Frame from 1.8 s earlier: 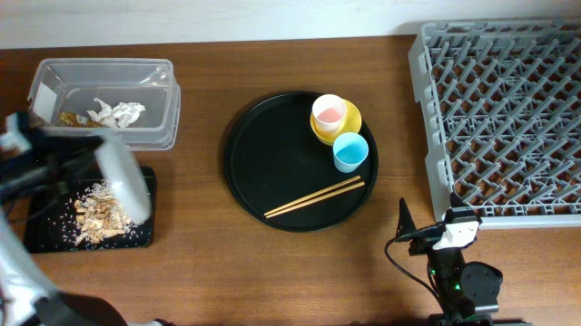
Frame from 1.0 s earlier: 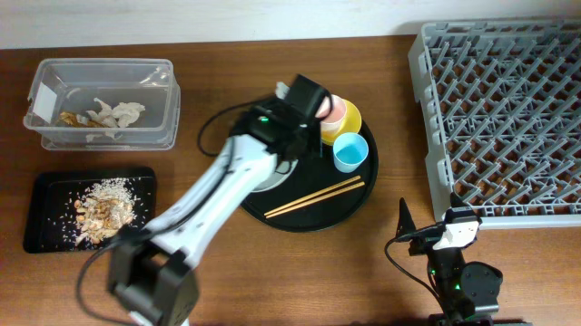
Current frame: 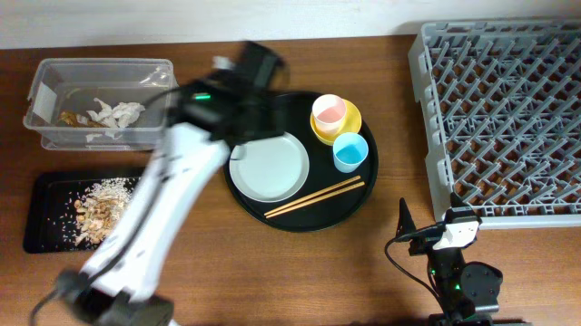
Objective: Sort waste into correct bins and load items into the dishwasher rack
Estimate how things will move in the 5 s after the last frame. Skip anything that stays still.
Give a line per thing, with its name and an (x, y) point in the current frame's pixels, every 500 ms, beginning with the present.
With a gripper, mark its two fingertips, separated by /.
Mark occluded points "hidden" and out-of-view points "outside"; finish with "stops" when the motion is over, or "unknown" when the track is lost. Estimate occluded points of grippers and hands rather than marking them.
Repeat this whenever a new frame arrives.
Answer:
blue cup: (350, 152) (350, 152) (350, 152) (350, 152) (350, 152) (350, 152) (350, 152) (350, 152) (349, 153) (374, 124) (479, 82)
left gripper: (272, 129)/(249, 134) (186, 156)/(168, 159) (100, 184)/(87, 184) stops
right gripper: (402, 199)/(453, 193) (402, 199)/(453, 193) (402, 199)/(453, 193) (375, 216)/(443, 206) (486, 200)/(497, 198) (438, 174)/(428, 134) (369, 166)/(381, 146) (329, 158)/(348, 149) (332, 156)/(342, 151) (358, 125)/(364, 121) (474, 77)/(478, 72)

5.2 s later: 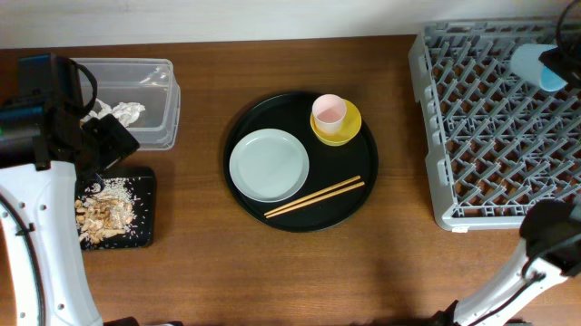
blue cup: (538, 67) (545, 70) (537, 82) (528, 89) (525, 87) (521, 86) (521, 100) (519, 100) (520, 100) (522, 103) (524, 106)
right gripper: (540, 59)/(544, 53) (556, 68)/(559, 62) (554, 82)/(556, 77) (546, 91)/(549, 85) (544, 94)/(547, 88) (542, 96)/(545, 90) (541, 115)/(546, 107) outside (510, 86)/(523, 86) (521, 89)/(531, 91) (531, 92)/(538, 96)

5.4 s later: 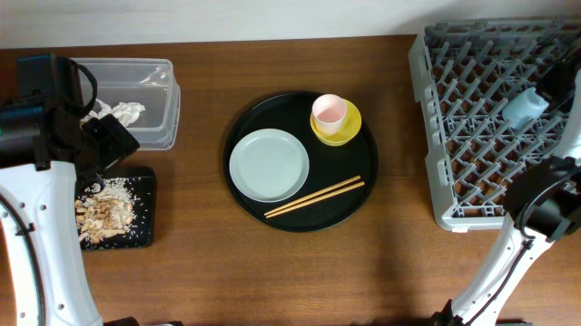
pink cup: (329, 113) (329, 113) (329, 113) (329, 113) (329, 113) (329, 113) (329, 115) (329, 115) (329, 114) (352, 101) (457, 64)
right gripper: (539, 94)/(545, 100) (457, 92)/(458, 86) (374, 91)/(372, 72) (326, 110)/(340, 102) (307, 117)/(327, 113) (305, 116)/(327, 112) (305, 107)/(325, 105) (310, 112)/(323, 110) (314, 113)/(320, 111) (337, 101)/(343, 98) (448, 61)/(454, 56)

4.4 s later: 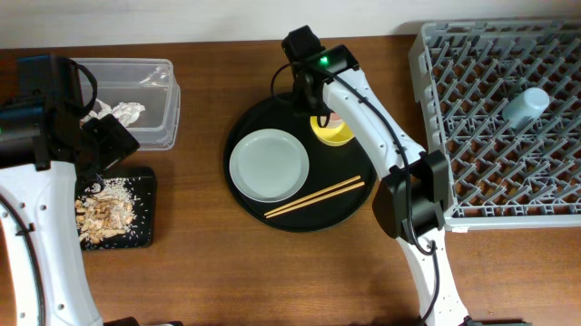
pink cup: (331, 108) (436, 72) (510, 88) (530, 116) (510, 115) (507, 121) (511, 128) (514, 141) (515, 150) stops
right gripper: (315, 109)/(321, 107) (426, 69)/(432, 65) (510, 81)/(514, 76) (541, 107)/(544, 102) (525, 107)/(528, 102) (523, 116)/(526, 111) (529, 129)/(533, 124) (545, 124)/(547, 116) (522, 112)/(522, 97) (369, 106)/(370, 89) (312, 134)/(327, 129)

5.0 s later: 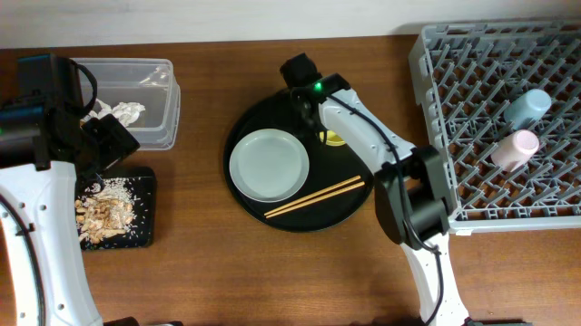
yellow bowl: (336, 121) (340, 124) (401, 100) (463, 77) (495, 63) (484, 63) (472, 63) (486, 73) (488, 90) (486, 95) (485, 99)
right gripper: (312, 134)/(327, 129) (318, 134)/(324, 130) (390, 103)/(395, 99) (462, 72)/(465, 67) (500, 53)/(503, 48) (488, 52)/(491, 46) (476, 51)/(479, 45) (497, 81)/(499, 60) (541, 69)/(537, 49) (514, 94)/(514, 84) (498, 115)/(501, 110)

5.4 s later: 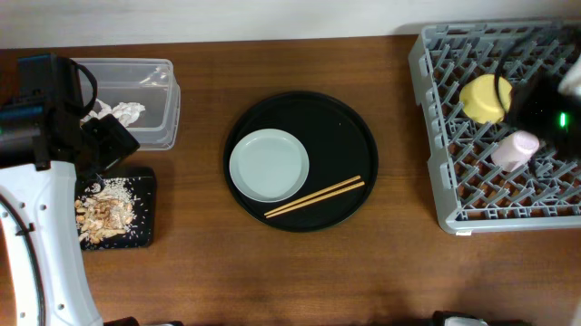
wooden chopstick: (312, 196) (312, 196) (312, 196) (312, 196) (312, 196) (312, 196) (314, 193) (325, 182) (381, 157) (506, 111) (517, 102)
wooden chopstick: (315, 200) (315, 200) (315, 200) (315, 200) (315, 200) (315, 200) (318, 200) (331, 200) (339, 199) stops
right gripper: (510, 120)/(512, 110) (459, 190)/(454, 163) (409, 183)/(400, 167) (338, 189)/(328, 174) (337, 191)/(327, 177) (336, 193)/(326, 179) (337, 191)/(327, 179) (346, 175)/(339, 167) (398, 146)/(394, 141) (517, 98)/(514, 94) (524, 89)/(519, 85)

